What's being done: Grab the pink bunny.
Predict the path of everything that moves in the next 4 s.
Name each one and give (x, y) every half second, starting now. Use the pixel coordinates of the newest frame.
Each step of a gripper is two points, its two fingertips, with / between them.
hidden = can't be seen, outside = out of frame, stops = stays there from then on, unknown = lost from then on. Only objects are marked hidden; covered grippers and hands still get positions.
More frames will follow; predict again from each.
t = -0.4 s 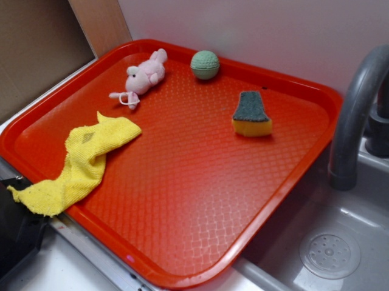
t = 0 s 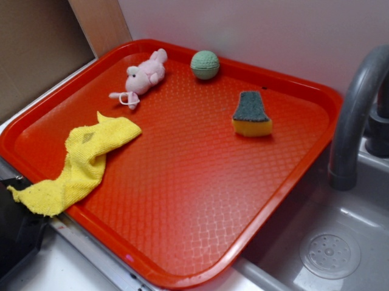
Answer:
pink plush bunny: (143, 77) (143, 77) (143, 77) (144, 77) (144, 77) (145, 77) (124, 61) (98, 40) (82, 28)
robot's right gripper: outside (21, 6)/(52, 1) (85, 24)/(119, 22) (104, 36)/(138, 39) (118, 55)/(152, 61) (129, 68)/(162, 74) (129, 61)/(153, 65) (111, 39)/(135, 44) (65, 5)/(85, 6)

